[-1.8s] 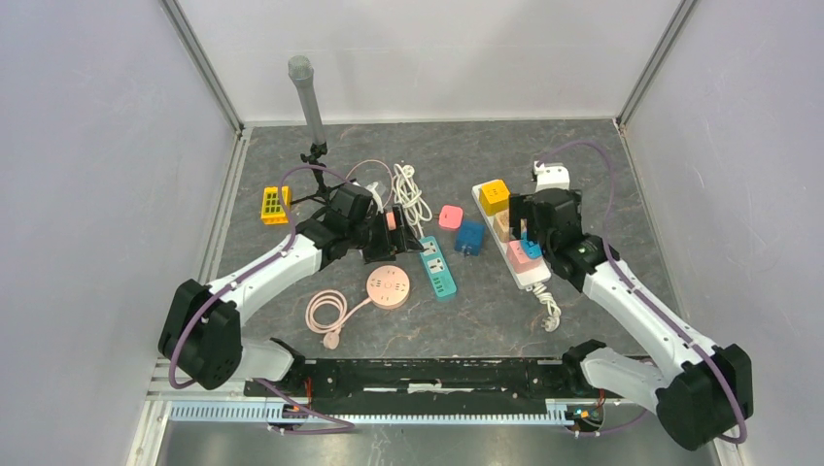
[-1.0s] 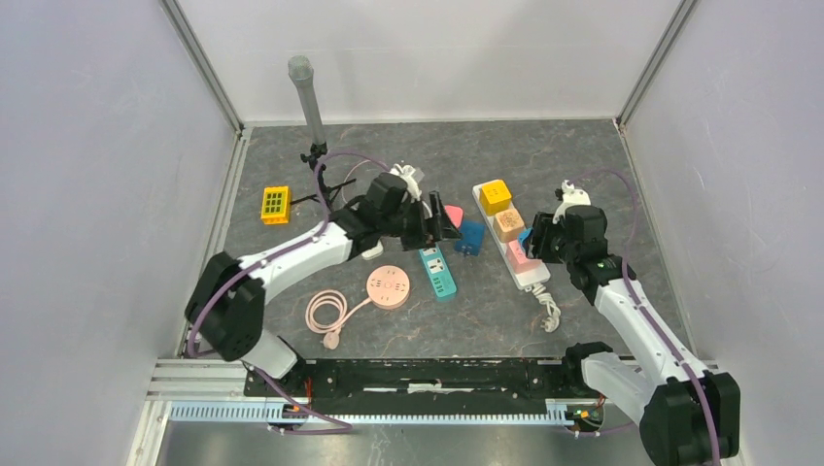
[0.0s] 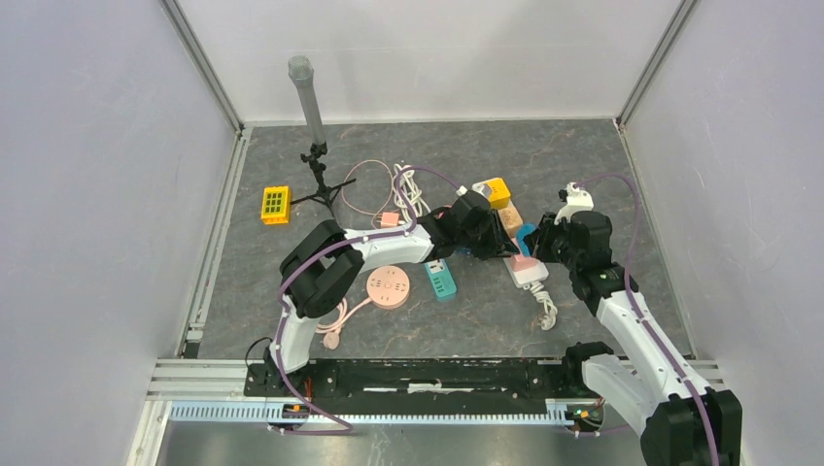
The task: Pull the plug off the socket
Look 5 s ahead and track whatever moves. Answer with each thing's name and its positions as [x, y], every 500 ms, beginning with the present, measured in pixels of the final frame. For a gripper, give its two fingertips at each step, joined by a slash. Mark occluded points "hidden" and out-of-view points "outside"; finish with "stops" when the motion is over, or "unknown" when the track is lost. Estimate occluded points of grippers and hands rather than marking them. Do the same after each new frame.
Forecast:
light blue plug: [527, 238] [530, 232] [554, 216] [567, 205] [570, 212] [575, 222] stops
robot's left gripper: [511, 253]/[517, 251] [514, 251]/[518, 250] [516, 251]/[519, 250] [515, 252]/[522, 250] [516, 252]/[522, 250] [516, 252]/[522, 250] [516, 251]/[523, 249] [493, 234]/[514, 227] [500, 229]/[515, 223] [498, 225]/[509, 221] [484, 230]/[494, 228]
robot's right gripper: [526, 237]/[532, 238] [527, 233]/[532, 233] [554, 215]/[560, 216] [567, 208]/[572, 210] [570, 207]/[574, 209] [576, 220]/[590, 228] [570, 203]/[602, 213] [532, 237]/[565, 239] [508, 255]/[539, 251] [504, 253]/[526, 251] [491, 258]/[513, 257]

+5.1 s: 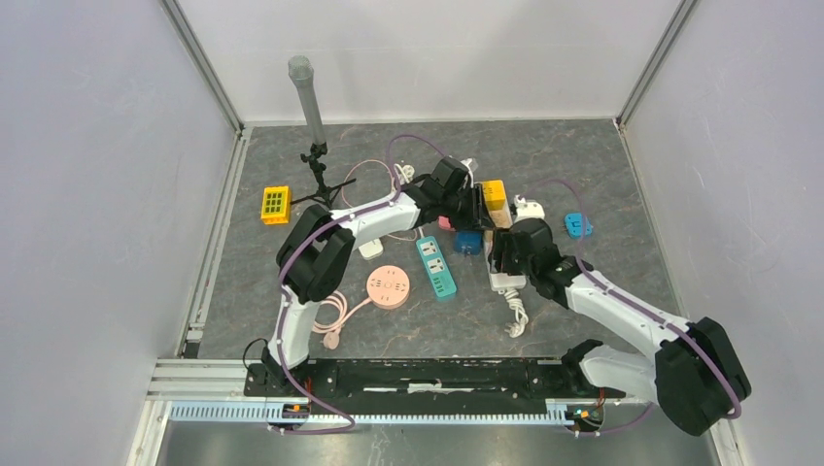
pink cube plug: hidden hidden hidden hidden [487, 228] [525, 234] [548, 254] [557, 258] [570, 260] hidden [573, 259]
yellow cube plug: [493, 194] [487, 193] [484, 192] [479, 191] stops
robot's left gripper: [482, 229]/[492, 228] [478, 229]/[487, 227] [474, 228]/[483, 227] [470, 227]/[479, 226] [470, 227]/[479, 227] [465, 228]/[479, 226] [444, 221]/[463, 219] [433, 228]/[453, 226] [429, 227]/[450, 226] stops
robot's right gripper: [489, 258]/[512, 257] [483, 258]/[506, 255] [480, 255]/[503, 253] [475, 255]/[499, 250] [477, 234]/[500, 230] [519, 231]/[541, 233] [543, 250]/[561, 258] [549, 248]/[575, 261] [558, 236]/[586, 249] [495, 234]/[525, 233] [471, 211]/[503, 207]

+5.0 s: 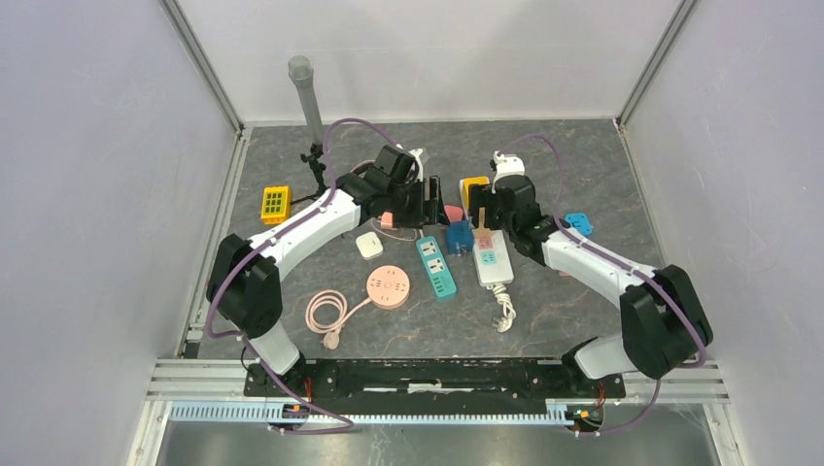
robot's left gripper: [424, 225]/[449, 224] [433, 217]/[458, 214] [454, 215]/[476, 207] [464, 210]/[482, 201] [461, 206]/[479, 196] [461, 210]/[478, 200] [466, 209]/[480, 201] stops
robot's right gripper: [471, 211]/[503, 207] [473, 218]/[492, 215] [482, 223]/[496, 221] [480, 238]/[507, 233] [473, 228]/[499, 224] [481, 233]/[503, 229] [479, 239]/[507, 233] [482, 230]/[503, 226] stops

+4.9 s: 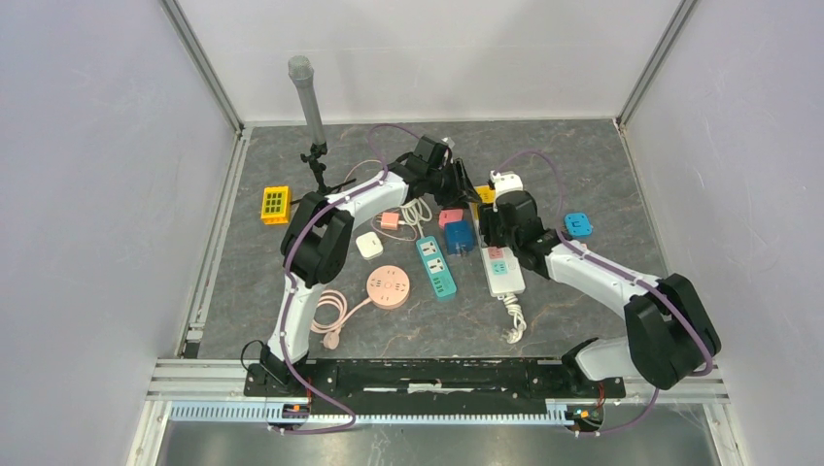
tan cube plug: [493, 225] [494, 221] [499, 218] [531, 215] [537, 220] [546, 227] [554, 233] hidden [554, 233] stops
robot's left gripper: [468, 207]/[480, 202] [469, 206]/[480, 202] [469, 206]/[480, 202] [469, 206]/[481, 202] [468, 207]/[481, 202] [466, 209]/[483, 202] [455, 214]/[480, 205] [429, 220]/[455, 212] [444, 197]/[463, 189] [453, 203]/[467, 196] [459, 205]/[466, 200]
robot's right gripper: [481, 231]/[502, 226] [482, 225]/[503, 221] [489, 220]/[511, 216] [532, 209]/[553, 211] [532, 215]/[550, 220] [540, 207]/[570, 214] [505, 205]/[537, 204] [477, 204]/[508, 199] [477, 203]/[497, 199] [471, 205]/[492, 201] [467, 208]/[488, 203]

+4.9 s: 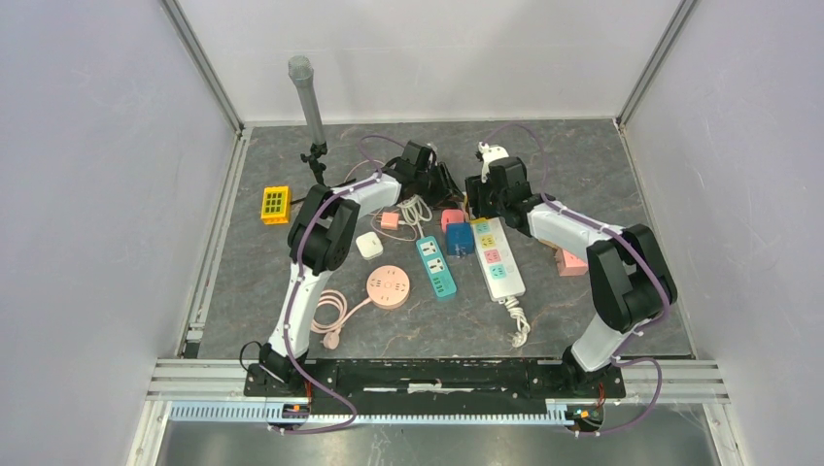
yellow cube plug: [478, 206] [474, 208] [471, 209] [472, 209] [474, 209] [475, 209] [476, 209] [478, 204] [479, 195] [507, 189] [519, 199]
robot's right gripper: [468, 208]/[488, 203] [466, 209]/[486, 204] [464, 210]/[485, 204] [467, 210]/[487, 204] [466, 211]/[486, 204] [466, 213]/[485, 204] [466, 212]/[485, 204] [465, 211]/[485, 203] [471, 195]/[491, 190] [511, 177]/[532, 176] [513, 197]/[531, 200]

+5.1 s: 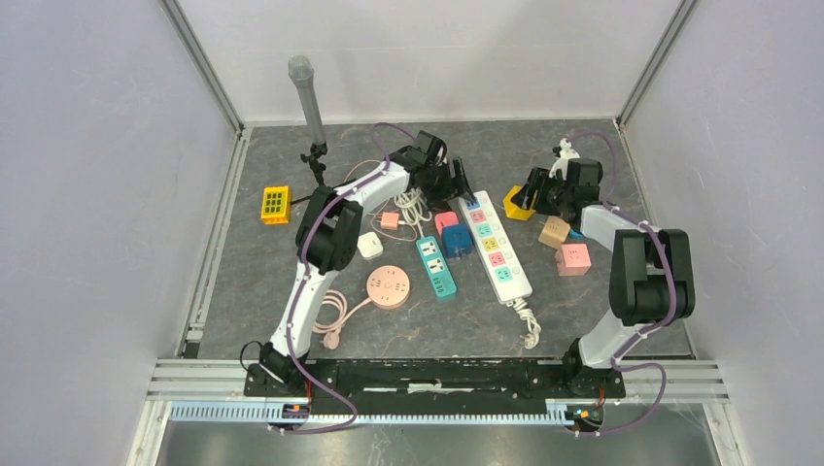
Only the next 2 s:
yellow cube plug: [519, 202] [534, 202] [545, 203] stops
robot's left gripper: [452, 211]/[474, 202] [452, 211]/[478, 200] [442, 209]/[471, 203] [410, 196]/[445, 197] [272, 228]/[308, 224]
robot's right gripper: [515, 199]/[533, 202] [520, 194]/[548, 200] [543, 186]/[575, 192] [565, 214]/[604, 220] [651, 211]/[706, 230]

